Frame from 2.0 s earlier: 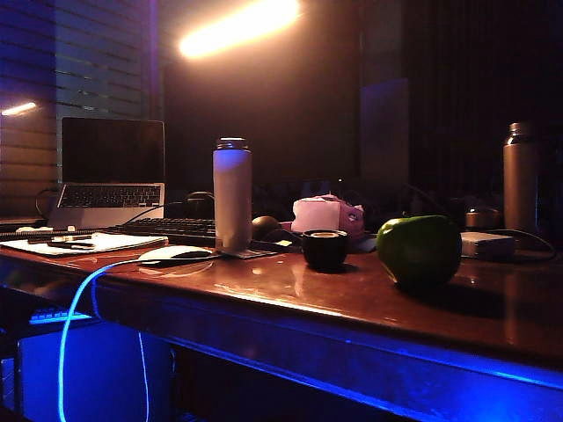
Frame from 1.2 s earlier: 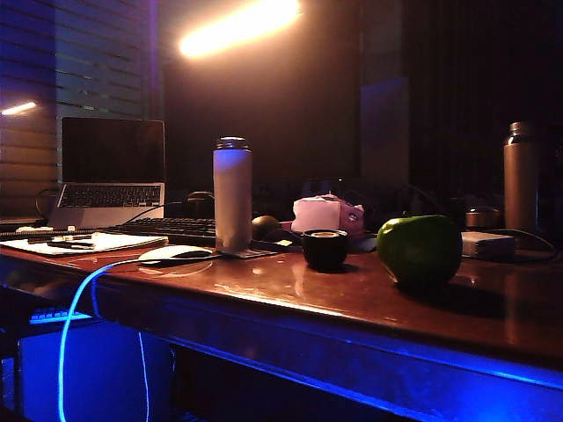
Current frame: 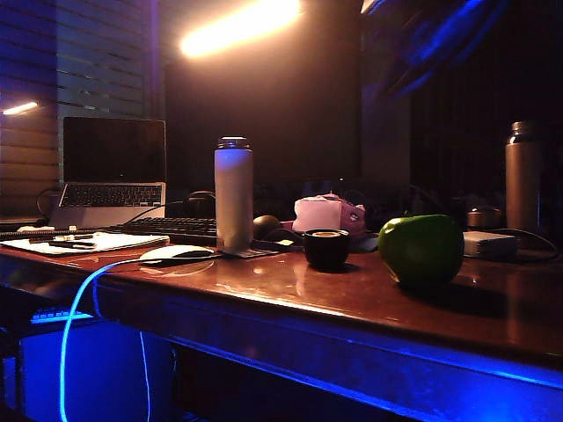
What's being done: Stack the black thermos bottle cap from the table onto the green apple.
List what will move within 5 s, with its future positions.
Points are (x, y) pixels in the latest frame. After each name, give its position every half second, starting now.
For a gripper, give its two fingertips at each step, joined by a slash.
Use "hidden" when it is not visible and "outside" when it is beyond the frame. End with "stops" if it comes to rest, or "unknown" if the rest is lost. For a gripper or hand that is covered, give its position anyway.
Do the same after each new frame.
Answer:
black thermos bottle cap: (325, 250) (325, 250) (325, 250) (325, 250) (326, 249) (336, 201) (368, 134) (387, 129) (401, 146) (402, 174) (402, 193)
robot gripper: (371, 102)/(390, 96) (331, 174)/(360, 167) (302, 222)/(341, 218) (303, 247)/(335, 241) (311, 261)/(332, 252) (322, 214)/(343, 204) (349, 148)/(372, 137) (367, 142)/(389, 131) (383, 158)/(402, 146) (388, 186)/(407, 174) (392, 206)/(410, 193)

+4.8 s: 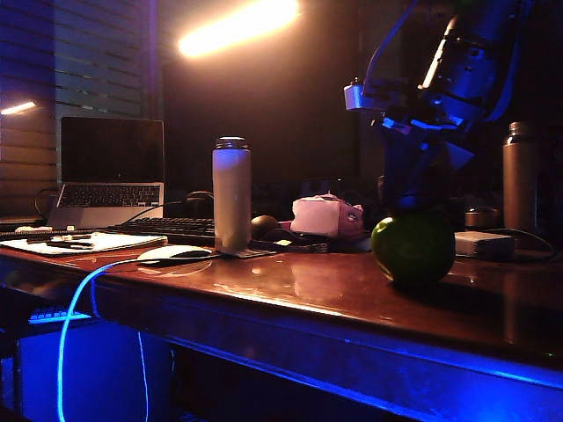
robot gripper: (392, 206)/(411, 193) (392, 206)/(411, 194) (392, 207)/(413, 195) (391, 210)/(420, 197) (386, 183)/(419, 173) (392, 88)/(406, 98) outside outside outside outside outside

